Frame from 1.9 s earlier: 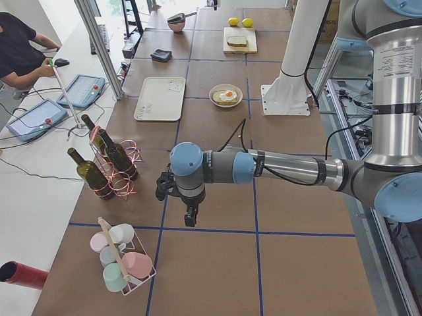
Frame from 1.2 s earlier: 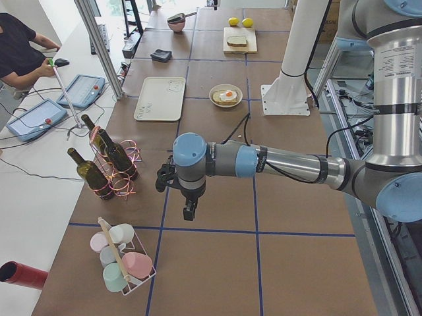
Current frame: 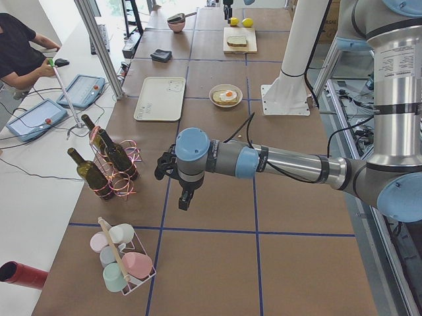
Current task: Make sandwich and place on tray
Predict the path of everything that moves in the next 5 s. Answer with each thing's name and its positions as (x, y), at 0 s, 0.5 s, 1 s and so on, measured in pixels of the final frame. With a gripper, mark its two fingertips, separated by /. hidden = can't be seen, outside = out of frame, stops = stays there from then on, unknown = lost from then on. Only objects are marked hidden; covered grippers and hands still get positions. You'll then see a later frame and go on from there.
robot's right gripper: (231, 26)/(228, 22) (233, 36)/(232, 31) (235, 41)/(235, 38) (236, 40)/(236, 38) (238, 40)/(238, 37) (238, 41)/(238, 38) stops

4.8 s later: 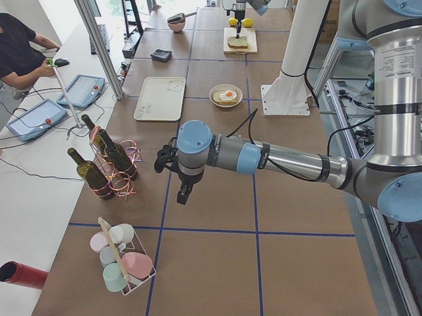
plain bread slice: (237, 41) (231, 44) (225, 48) (224, 62) (224, 77) (224, 92) stops
robot's left gripper: (184, 200)/(193, 178) (184, 200)/(193, 178) (184, 200)/(193, 178) (184, 200)/(193, 178) (184, 200)/(193, 178) (184, 199)/(194, 177) (185, 198)/(194, 177) (185, 199)/(194, 177) (185, 199)/(194, 177) (187, 190)/(196, 168) (198, 164)/(203, 144)
robot's right gripper: (239, 40)/(239, 40) (239, 38)/(239, 38) (226, 48)/(226, 48) (223, 69)/(223, 69) (224, 85)/(224, 85) (224, 90)/(225, 90) (225, 90)/(225, 90) (226, 90)/(226, 90) (226, 90)/(226, 90) (222, 84)/(224, 84) (219, 69)/(222, 68)

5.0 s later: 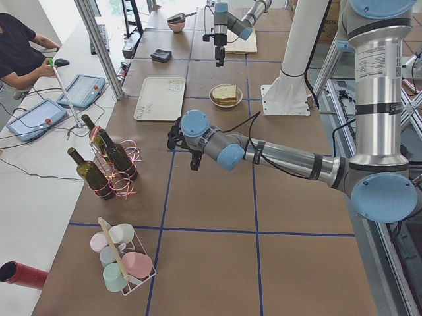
plain bread slice: (225, 92) (225, 92) (225, 92) (225, 92) (225, 92) (225, 92) (225, 92) (225, 92) (221, 88) (215, 85) (194, 87)
round cream plate: (226, 95) (226, 95) (226, 95) (226, 95) (226, 95) (226, 95) (226, 95) (225, 95) (222, 91) (216, 88) (195, 90)
bread slice with fried egg: (226, 97) (226, 97) (226, 97) (226, 97) (226, 97) (226, 97) (226, 97) (225, 96) (222, 92) (216, 89) (195, 91)
robot's left gripper: (197, 165)/(202, 145) (211, 135)/(212, 120) (224, 113)/(223, 103) (228, 109)/(227, 101) (230, 110)/(229, 104) (230, 109)/(230, 104) (230, 109)/(229, 106) (230, 109)/(229, 108) (229, 105)/(229, 104) (226, 97)/(226, 96) (206, 88)/(205, 87)
robot's right gripper: (219, 70)/(223, 69) (219, 58)/(223, 56) (220, 51)/(223, 50) stops

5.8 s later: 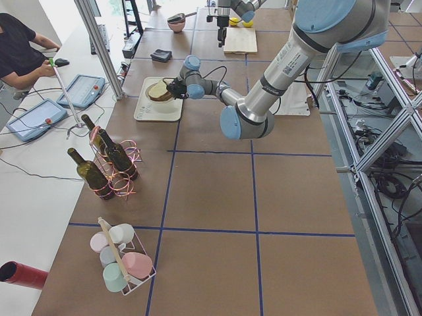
robot's left gripper: (176, 99)/(175, 98) (177, 101)/(177, 100) (178, 101)/(177, 100) (179, 101)/(177, 99) (190, 103)/(188, 100) (202, 121)/(202, 118) (190, 158)/(192, 154) (178, 195)/(184, 185) (189, 212)/(197, 191) (196, 213)/(204, 192) (195, 213)/(204, 191)
robot's right gripper: (222, 50)/(225, 48) (222, 50)/(225, 48) (222, 50)/(225, 48) (222, 50)/(225, 48) (221, 48)/(224, 46) (220, 39)/(221, 36) (219, 19)/(217, 14) (221, 10)/(219, 5) stops

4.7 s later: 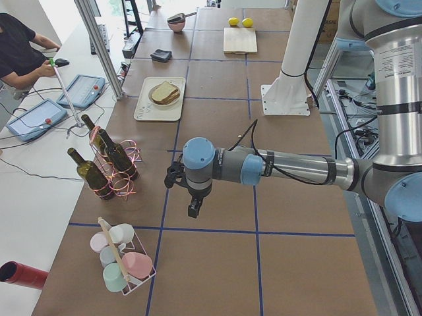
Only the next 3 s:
robot's left gripper: (196, 213)/(204, 192) (195, 213)/(204, 192) (196, 217)/(204, 195) (195, 220)/(202, 197) (197, 220)/(202, 197) stops

